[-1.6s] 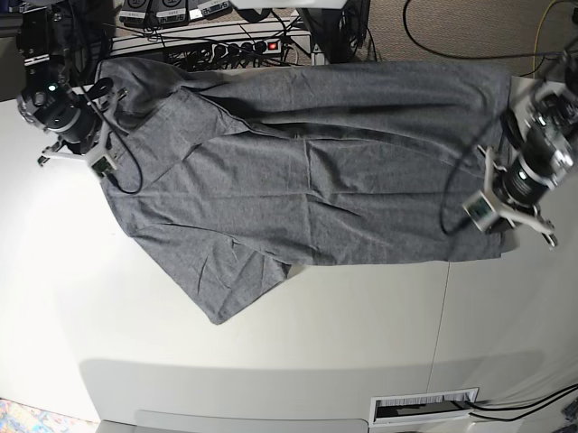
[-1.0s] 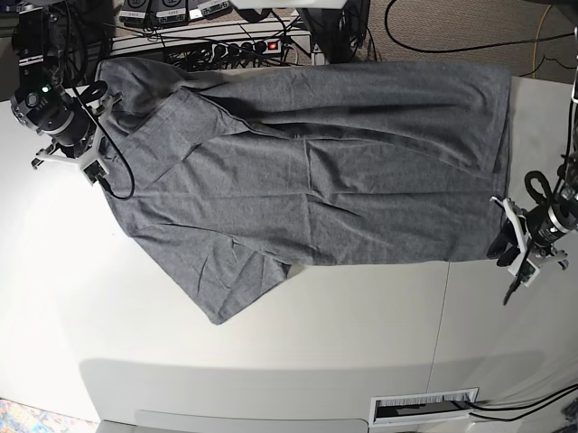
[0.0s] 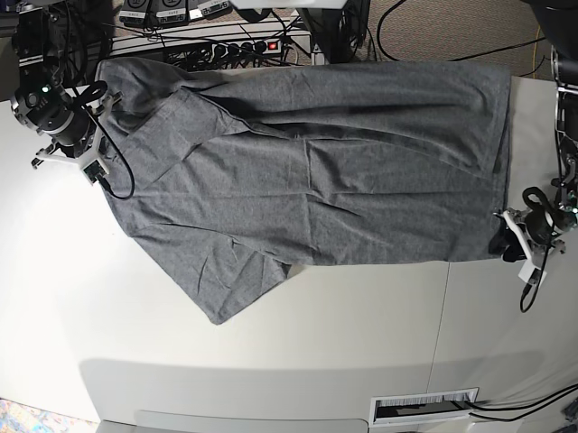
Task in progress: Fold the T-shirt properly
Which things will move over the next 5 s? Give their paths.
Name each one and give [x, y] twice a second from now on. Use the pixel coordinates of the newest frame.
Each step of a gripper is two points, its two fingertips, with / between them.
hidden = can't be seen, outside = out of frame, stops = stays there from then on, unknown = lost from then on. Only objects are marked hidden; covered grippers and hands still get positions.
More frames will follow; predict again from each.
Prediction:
grey T-shirt: [299, 170] [299, 170] [299, 170] [299, 169] [298, 169] [297, 169] [297, 169] [297, 168] [296, 163] [294, 155] [291, 149]
robot's left gripper: [503, 262]/[490, 255] [483, 259]/[479, 258] [472, 262]/[471, 261] [474, 264]/[473, 263] [472, 232]/[471, 231] [471, 223]/[470, 222] [471, 223]/[470, 222] [491, 227]/[491, 226] [491, 210]/[490, 209] [489, 177]/[488, 176] [504, 158]/[504, 157]
robot's right gripper: [97, 144]/[97, 144] [97, 144]/[97, 144] [90, 183]/[89, 183] [113, 222]/[99, 227] [155, 279]/[143, 286] [155, 268]/[143, 275] [157, 249]/[156, 250] [159, 249]/[159, 249] [142, 244]/[142, 245] [131, 196]/[131, 197] [108, 169]/[108, 170]

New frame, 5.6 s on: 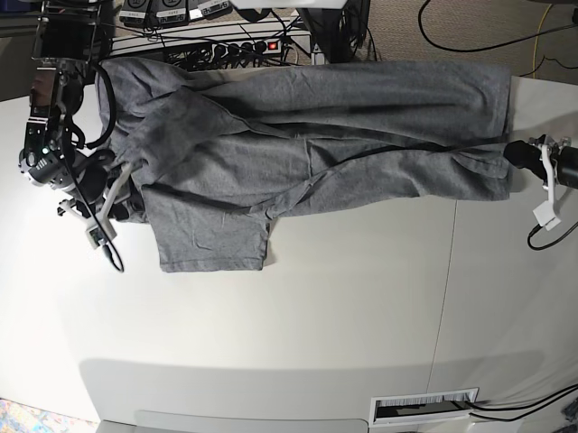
grey T-shirt: [291, 148] [292, 148] [292, 146] [292, 137] [294, 124] [294, 123] [294, 123] [292, 122] [291, 122] [289, 121] [285, 121]
robot's left gripper: [505, 158]/[504, 157] [505, 158]/[504, 158] [505, 158]/[504, 157] [506, 155]/[505, 154] [501, 156]/[501, 155] [504, 149]/[503, 148] [509, 118]/[508, 118] [507, 124]/[506, 123] [428, 126]/[428, 125] [406, 144]/[405, 143] [412, 132]/[411, 130]
robot's right gripper: [138, 196]/[125, 204] [168, 194]/[155, 201] [162, 191]/[161, 192] [153, 180]/[152, 181] [114, 166]/[113, 166] [117, 148]/[116, 149] [116, 135]/[114, 136] [116, 123]/[114, 124] [111, 125]/[110, 126] [108, 126]/[107, 127] [123, 118]/[122, 119]

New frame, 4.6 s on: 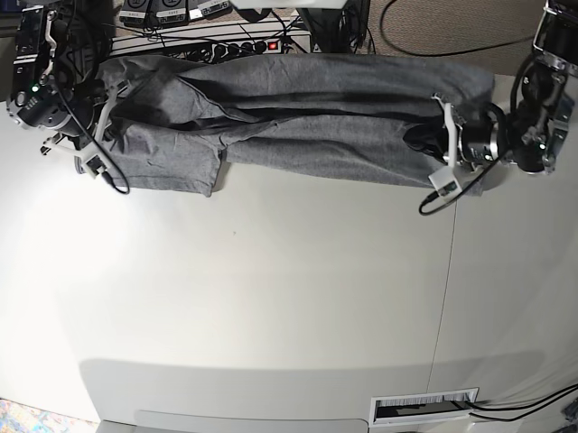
grey T-shirt: [289, 121] [284, 121] [279, 138] [285, 153] [291, 168] [292, 170] [292, 170] [292, 170] [293, 169] [295, 167] [296, 165]
robot's left gripper: [405, 144]/[404, 143] [412, 132]/[412, 130] [420, 148]/[419, 147] [434, 179]/[433, 178] [440, 197]/[439, 196] [431, 194]/[431, 193] [413, 190]/[412, 189] stops
robot's right gripper: [110, 125]/[109, 126] [122, 121]/[121, 122] [118, 152]/[117, 153] [140, 178]/[139, 179] [152, 174]/[143, 178] [127, 227]/[112, 233] [150, 238]/[136, 242] [161, 231]/[160, 232] [185, 230]/[184, 230] [179, 168]/[178, 169] [136, 143]/[135, 144]

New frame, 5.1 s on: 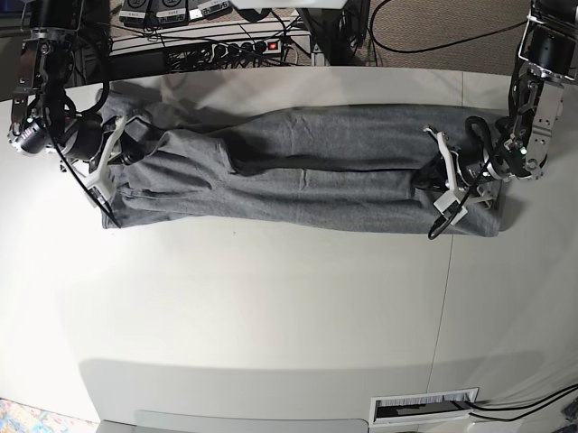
grey T-shirt: [296, 165] [296, 165] [295, 167] [297, 167] [297, 167] [297, 167] [297, 167] [294, 167] [280, 167] [252, 167] [237, 167]
robot's left gripper: [414, 187]/[413, 186] [416, 189]/[412, 184] [414, 202]/[404, 190] [505, 234]/[491, 228] [507, 193]/[495, 191] [502, 186]/[492, 183] [491, 181]/[482, 178] [479, 195]/[477, 195] [432, 208]/[431, 207] [352, 190]/[351, 188] [296, 182]/[294, 180]
robot's right gripper: [137, 146]/[136, 147] [159, 153]/[147, 160] [219, 169]/[218, 170] [226, 175]/[225, 175] stops

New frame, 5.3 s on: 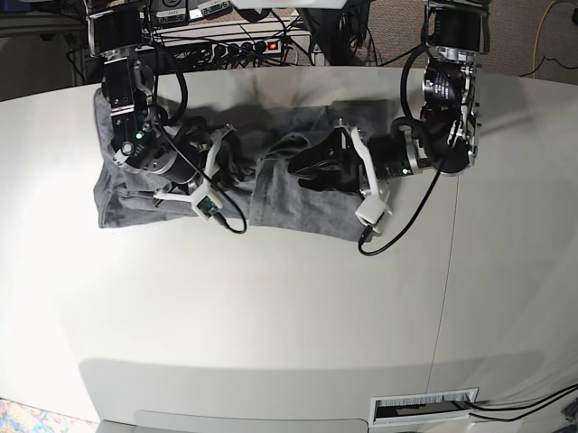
grey T-shirt: [237, 166] [234, 169] [234, 169] [234, 168] [234, 168] [226, 165] [220, 162] [221, 163] [222, 163] [218, 159] [214, 159]
robot's left gripper: [301, 185]/[291, 173] [316, 188]/[316, 188] [303, 176]/[303, 176] [319, 192]/[319, 191] [321, 190]/[321, 190] [319, 181]/[319, 180] [308, 176]/[308, 176] [308, 176]/[308, 176] [308, 176]/[307, 176] [303, 171]/[302, 171] [277, 160]/[276, 160]
robot's right gripper: [222, 177]/[222, 178] [208, 191]/[207, 191] [194, 192]/[194, 192] [101, 173]/[83, 179] [89, 161]/[74, 163] [95, 158]/[83, 157] [92, 155]/[77, 154] [107, 157]/[92, 155] [136, 159]/[122, 158] [118, 158]/[116, 158] [123, 195]/[120, 196]

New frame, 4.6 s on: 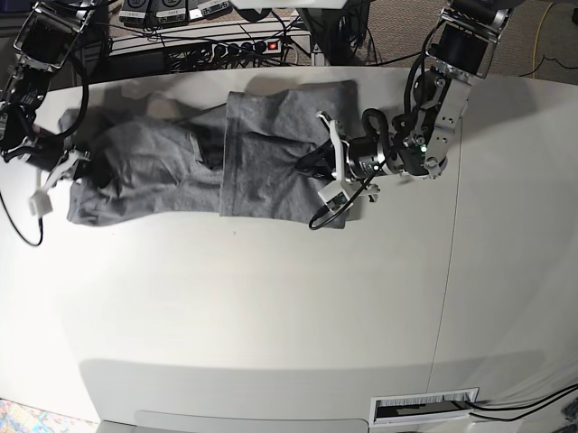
grey T-shirt: [217, 158] [213, 159] [235, 153] [252, 149] [256, 151] [265, 156] [276, 165] [280, 168] [279, 168] [293, 175] [300, 176]
robot's left gripper: [301, 169]/[301, 169] [272, 160]/[272, 159] [260, 159]/[260, 158] [271, 165]/[270, 165] [308, 134]/[307, 134] [310, 151]/[310, 151] [313, 160]/[312, 159] [314, 161]/[314, 160] [318, 166]/[317, 166] [335, 183]/[335, 183] [356, 222]/[356, 221]
robot's right gripper: [112, 170]/[109, 170] [136, 195]/[134, 196] [229, 183]/[227, 185] [257, 173]/[255, 175] [256, 182]/[253, 184] [299, 171]/[297, 173] [313, 167]/[308, 173] [308, 166]/[303, 173] [291, 163]/[283, 174] [252, 216]/[245, 227] [224, 226]/[213, 232]

